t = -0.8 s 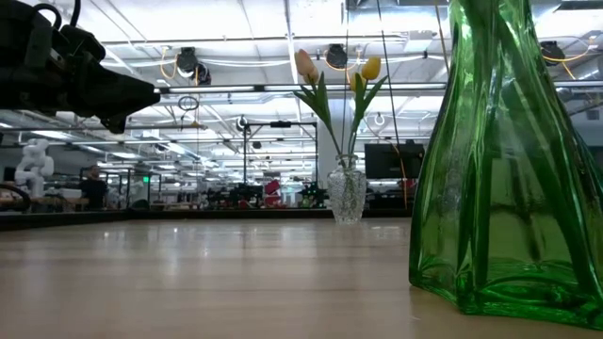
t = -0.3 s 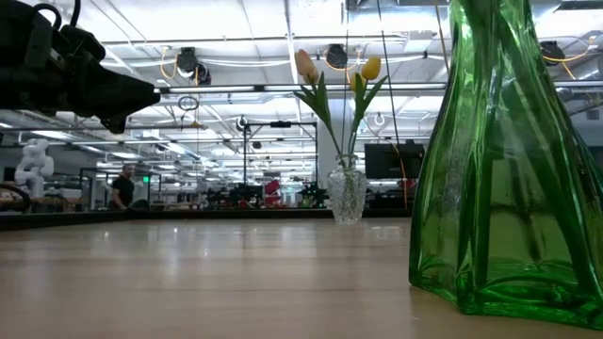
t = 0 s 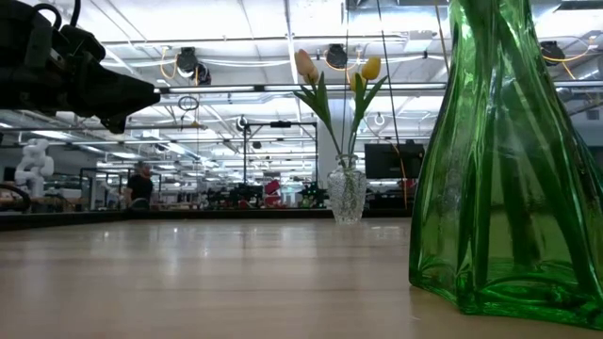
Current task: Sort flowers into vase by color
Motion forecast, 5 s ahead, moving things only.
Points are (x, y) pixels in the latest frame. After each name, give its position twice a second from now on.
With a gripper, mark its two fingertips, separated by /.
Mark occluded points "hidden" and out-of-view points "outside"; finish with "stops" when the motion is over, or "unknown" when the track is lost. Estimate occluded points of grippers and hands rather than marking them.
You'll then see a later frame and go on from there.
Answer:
robot's right gripper: outside outside outside outside outside outside (427, 16)/(427, 16) (457, 48)/(457, 48) (462, 90)/(462, 90) (468, 102)/(468, 102) (468, 102)/(468, 102)

